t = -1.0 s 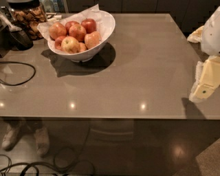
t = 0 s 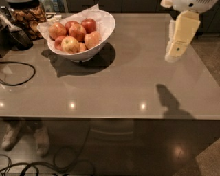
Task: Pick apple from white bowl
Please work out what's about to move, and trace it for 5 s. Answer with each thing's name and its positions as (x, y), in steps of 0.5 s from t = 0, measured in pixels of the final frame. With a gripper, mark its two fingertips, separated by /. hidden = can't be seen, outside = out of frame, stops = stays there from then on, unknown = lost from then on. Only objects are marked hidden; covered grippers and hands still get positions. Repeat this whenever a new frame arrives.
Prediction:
robot gripper: (171, 61)/(169, 51) (164, 56)/(163, 47) (143, 42)/(143, 33) (130, 35)/(130, 26) (118, 31)/(119, 23) (105, 27)/(107, 20) (100, 27)/(102, 19) (97, 30)/(99, 22) (94, 33)/(97, 24) (93, 35)/(95, 26) (91, 36)/(94, 27)

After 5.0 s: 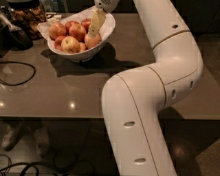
pale red apple: (92, 40) (92, 40) (92, 40) (92, 40) (92, 40) (92, 40) (92, 40) (92, 40) (92, 40) (92, 38) (89, 33)
robot gripper: (91, 36)/(94, 27) (91, 40)/(94, 30) (91, 43)/(94, 33) (91, 45)/(94, 35) (92, 48)/(95, 37) (92, 49)/(95, 38) (91, 49)/(94, 38) (91, 47)/(94, 39) (91, 46)/(94, 39) (90, 44)/(93, 37) (87, 38)/(91, 31)

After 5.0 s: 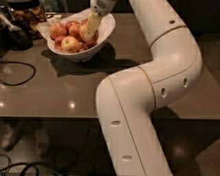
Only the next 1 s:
pale red apple: (89, 33) (86, 27) (82, 20)
robot gripper: (87, 38)/(91, 31) (85, 32)/(88, 25) (81, 26)/(85, 18)

